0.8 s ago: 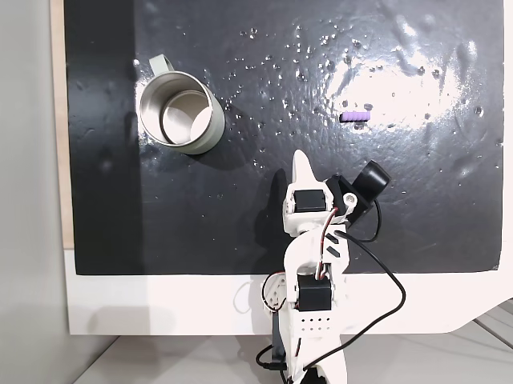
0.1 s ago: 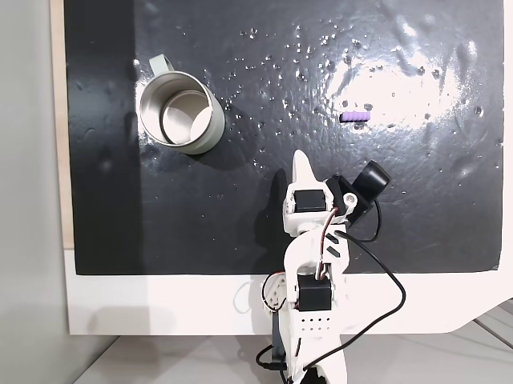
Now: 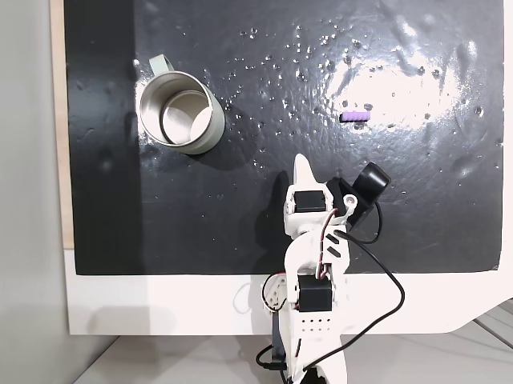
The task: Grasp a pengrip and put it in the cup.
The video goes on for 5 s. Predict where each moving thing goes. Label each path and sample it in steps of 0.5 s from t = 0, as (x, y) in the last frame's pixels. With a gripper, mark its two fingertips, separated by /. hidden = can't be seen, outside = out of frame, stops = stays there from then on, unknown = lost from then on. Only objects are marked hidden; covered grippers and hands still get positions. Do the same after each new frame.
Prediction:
purple pen grip: (354, 117) (354, 117) (354, 117) (354, 117) (354, 117) (355, 117) (356, 116) (360, 113) (358, 115) (359, 125) (320, 103)
gripper: (308, 159)/(308, 159) (324, 158)/(326, 144) (354, 152)/(364, 112) (368, 135)/(373, 96) (363, 142)/(363, 107) (363, 130)/(362, 99) (364, 126)/(363, 105) (368, 115)/(368, 114) (369, 114)/(369, 112) (375, 127)/(375, 126) (335, 103)/(335, 102)

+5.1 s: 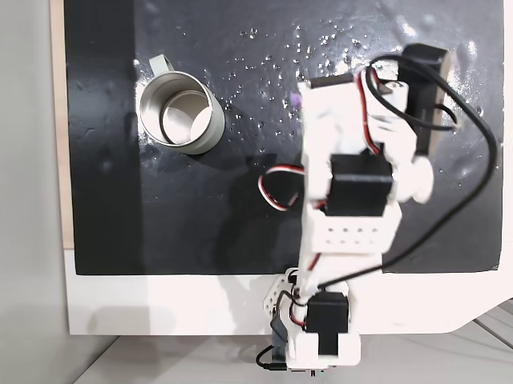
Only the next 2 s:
purple pen grip: (310, 97) (246, 75) hidden hidden hidden
gripper: (324, 96)/(324, 95) (259, 77)/(258, 75) (192, 93)/(191, 92) (172, 106)/(163, 93) (177, 103)/(138, 48)

